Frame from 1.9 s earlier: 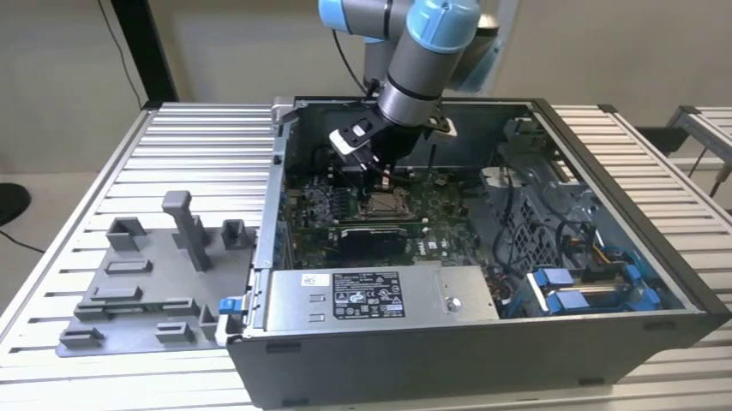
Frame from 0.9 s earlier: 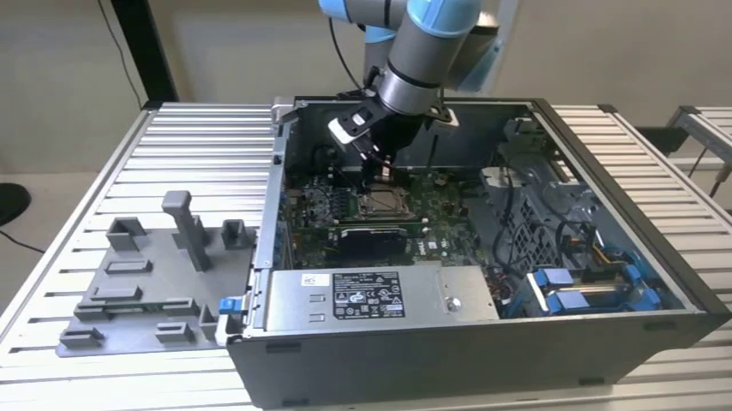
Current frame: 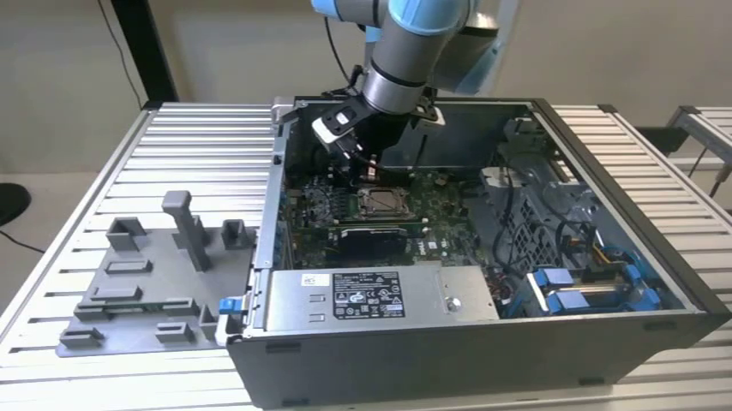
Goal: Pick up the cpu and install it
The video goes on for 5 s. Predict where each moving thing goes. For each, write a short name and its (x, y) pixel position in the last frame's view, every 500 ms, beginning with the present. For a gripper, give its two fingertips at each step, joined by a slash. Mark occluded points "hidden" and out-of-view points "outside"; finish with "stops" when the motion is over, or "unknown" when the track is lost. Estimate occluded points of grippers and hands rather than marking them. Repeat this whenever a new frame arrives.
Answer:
gripper: (349, 192)/(349, 192) (344, 190)/(344, 190) (343, 186)/(343, 186) (345, 179)/(345, 179) (351, 179)/(351, 179) (351, 178)/(351, 178) (339, 179)/(339, 179) (329, 179)/(329, 179) (320, 178)/(320, 178) stops

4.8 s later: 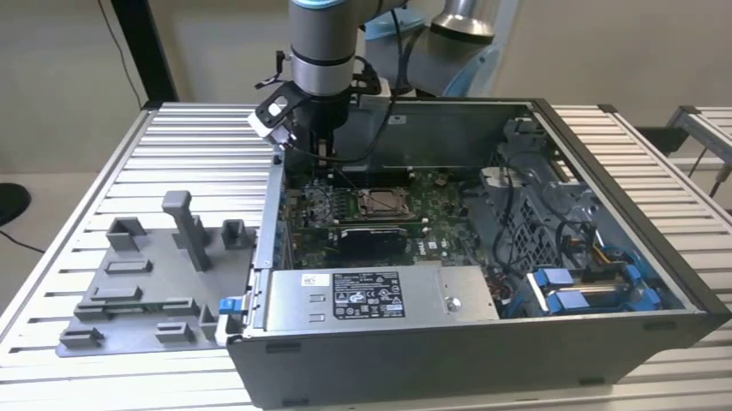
gripper: (318, 175)/(318, 175) (318, 171)/(318, 171) (319, 168)/(319, 168) (320, 168)/(320, 168) (321, 168)/(321, 168) (324, 168)/(324, 168) (325, 167)/(325, 167) (326, 164)/(326, 164) (328, 162)/(328, 162) (331, 160)/(331, 160) (335, 159)/(335, 159)

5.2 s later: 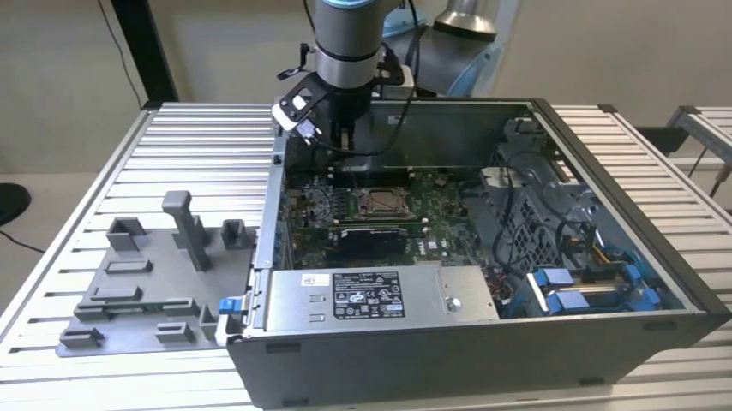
gripper: (337, 158)/(337, 158) (342, 156)/(342, 156) (347, 155)/(347, 155) (354, 154)/(354, 154) (358, 153)/(358, 153) (352, 153)/(352, 153) (342, 156)/(342, 156) (334, 160)/(334, 160) (330, 166)/(330, 166) (322, 171)/(322, 171) (322, 174)/(322, 174)

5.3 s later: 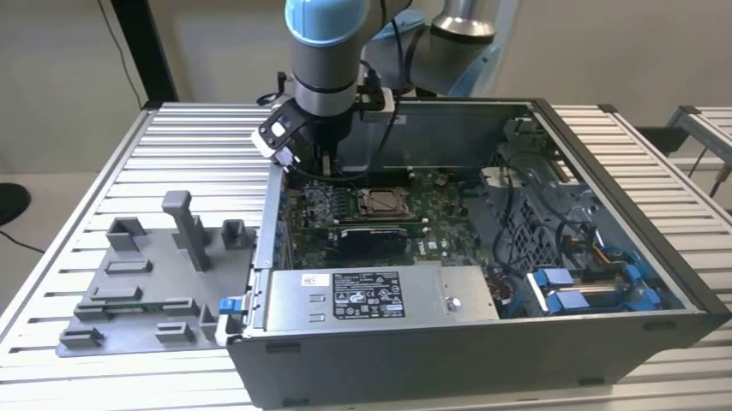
thin metal CPU socket lever: (348, 180) (348, 180) (348, 180) (350, 180) (353, 179) (356, 178) (361, 178) stops
gripper: (322, 173)/(322, 173) (322, 170)/(322, 170) (326, 170)/(326, 170) (331, 169)/(331, 169) (337, 169)/(337, 169) (345, 167)/(345, 167) (353, 166)/(353, 166) (360, 165)/(360, 165) stops

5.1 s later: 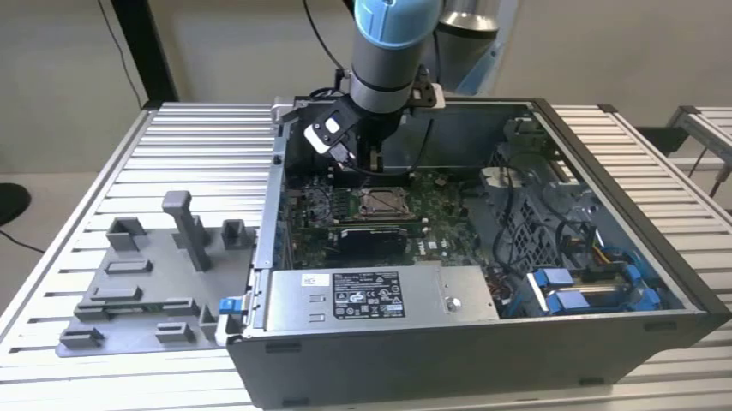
thin metal CPU socket lever: (366, 178) (369, 180) (372, 182) (375, 184) (377, 186) stops
gripper: (361, 165)/(361, 165) (360, 169)/(360, 169) (359, 173)/(359, 173) (356, 177)/(356, 177) stops

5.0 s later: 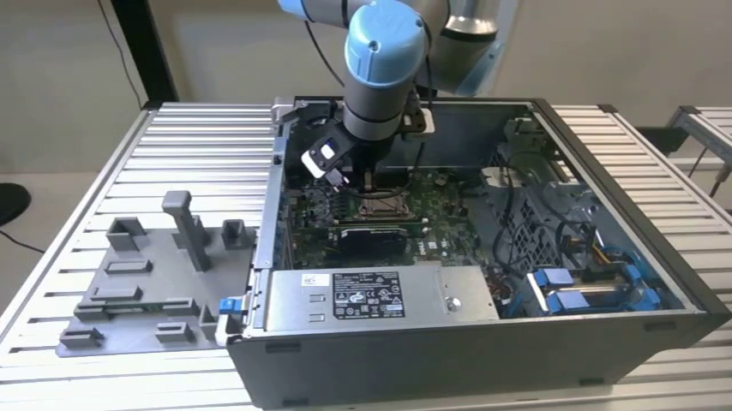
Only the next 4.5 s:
gripper: (357, 182)/(357, 182) (359, 182)/(359, 182) (361, 182)/(361, 182) (363, 183)/(363, 183) (365, 183)/(365, 183) (368, 183)/(368, 183) stops

